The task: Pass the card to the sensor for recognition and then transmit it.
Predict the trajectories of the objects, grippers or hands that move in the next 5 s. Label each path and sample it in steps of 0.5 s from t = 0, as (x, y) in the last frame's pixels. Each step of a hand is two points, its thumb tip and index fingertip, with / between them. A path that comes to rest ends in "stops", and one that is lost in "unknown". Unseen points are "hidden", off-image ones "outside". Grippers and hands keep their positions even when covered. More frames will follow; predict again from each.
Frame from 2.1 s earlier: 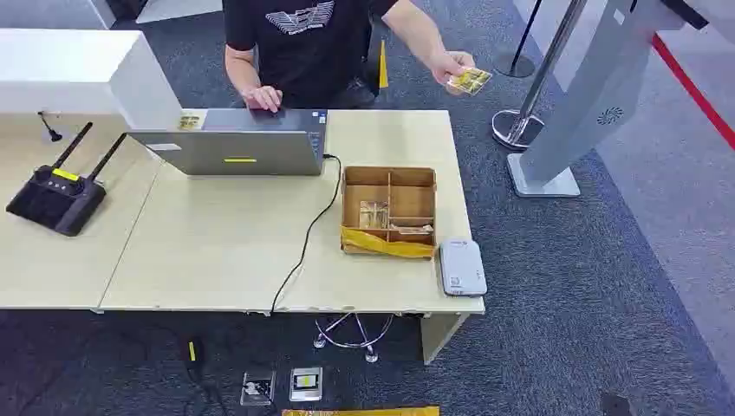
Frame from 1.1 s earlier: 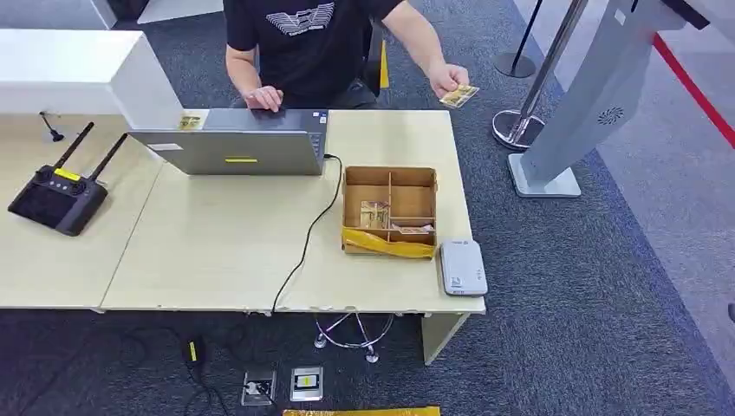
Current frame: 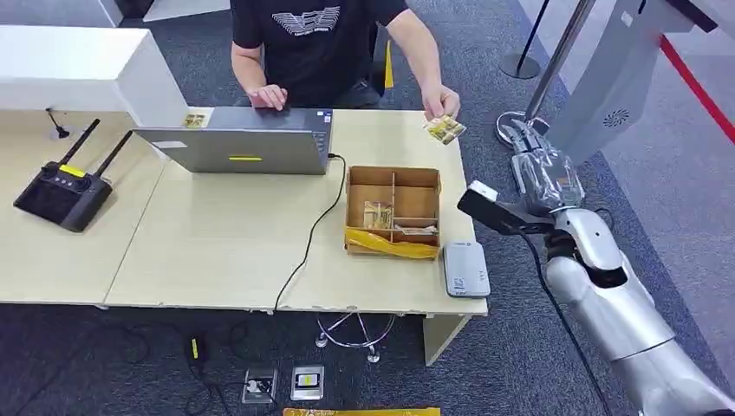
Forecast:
yellow patterned card: (444, 129) (448, 161) (443, 168) (453, 159) (467, 159) (468, 172) (469, 185) (467, 207) (474, 228) (488, 238) (492, 226)
human hand on the right: (439, 116)/(450, 117) (443, 146)/(454, 147) (441, 157)/(451, 159) (447, 149)/(452, 154) (440, 138)/(439, 150) (411, 143)/(414, 151) (382, 148)/(390, 153) (377, 149)/(385, 153) stops
right robot hand: (494, 200)/(502, 121) (456, 190)/(465, 106) (443, 180)/(451, 111) (452, 168)/(459, 129) (466, 169)/(472, 144) (467, 182)/(469, 159) (468, 194)/(467, 174) (467, 216)/(462, 198) (473, 236)/(468, 220) (487, 245)/(483, 231) (491, 233)/(487, 218)

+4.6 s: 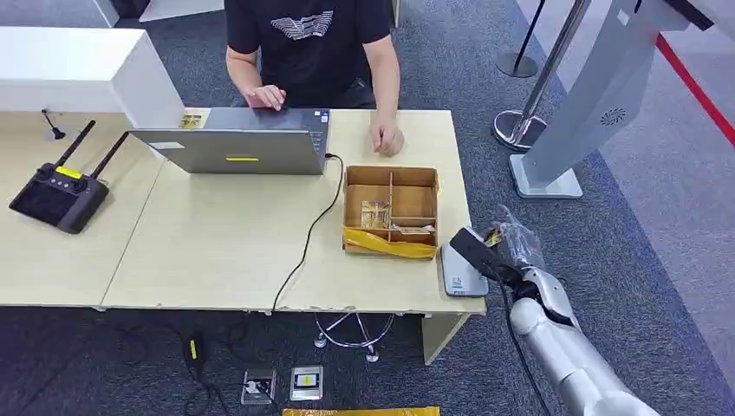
yellow patterned card: (491, 239) (492, 222) (493, 205) (489, 190) (468, 178) (446, 167) (429, 159) (413, 151) (391, 119) (375, 115) (368, 130)
human hand on the right: (376, 148)/(384, 152) (375, 148)/(383, 152) (375, 148)/(383, 152) (374, 145)/(382, 151) (372, 130)/(382, 149) (370, 115)/(382, 146) (382, 125)/(386, 148) (394, 135)/(389, 150) (382, 113)/(384, 122) (365, 115)/(374, 124) (353, 134)/(364, 145)
right robot hand: (490, 246)/(487, 232) (491, 230)/(487, 215) (492, 213)/(487, 198) (488, 198)/(482, 182) (466, 187)/(459, 171) (444, 176)/(435, 161) (435, 177)/(430, 151) (425, 179)/(424, 142) (420, 192)/(422, 136) (443, 209)/(450, 138) (472, 227)/(484, 148)

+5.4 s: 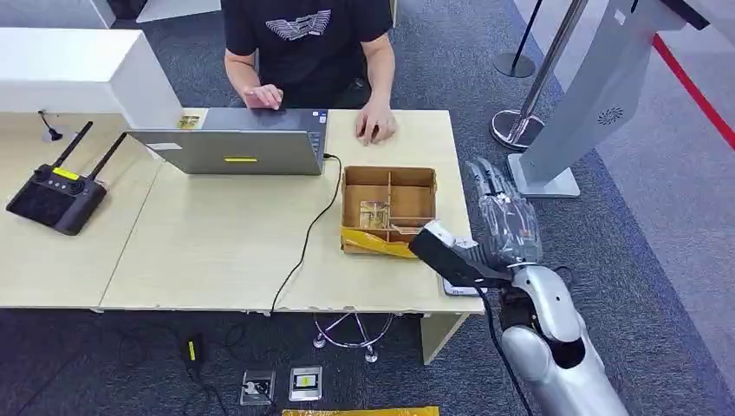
human hand on the right: (357, 134)/(365, 144) (366, 125)/(373, 134) (356, 117)/(364, 129) (346, 108)/(356, 124) (342, 113)/(353, 131) (348, 137)/(358, 156) (339, 113)/(349, 136) (342, 116)/(355, 139) (346, 120)/(361, 142) stops
right robot hand: (456, 244)/(469, 162) (434, 253)/(450, 180) (424, 253)/(440, 182) (415, 254)/(431, 184) (405, 253)/(421, 185) (395, 249)/(411, 185) (390, 253)/(407, 188) (386, 253)/(402, 190) (382, 254)/(397, 191) (384, 255)/(401, 194) (388, 256)/(405, 195)

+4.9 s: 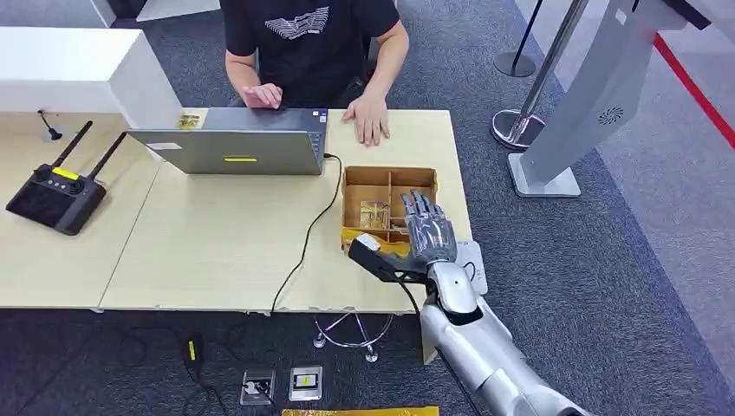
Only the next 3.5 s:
pale patterned card: (411, 229) (411, 229) (409, 228) (402, 222) (395, 216) (386, 199) (375, 173) (366, 153)
human hand on the right: (343, 120)/(361, 142) (342, 120)/(359, 142) (342, 122)/(359, 142) (342, 122)/(359, 142) (342, 122)/(359, 142) (346, 121)/(361, 139) (352, 120)/(365, 133) (357, 120)/(367, 128)
right robot hand: (387, 256)/(404, 194) (390, 256)/(408, 197) (403, 238)/(408, 214) (400, 231)/(403, 206) (396, 224)/(399, 198) (389, 207)/(389, 182) (380, 183)/(375, 160) (372, 164)/(364, 142)

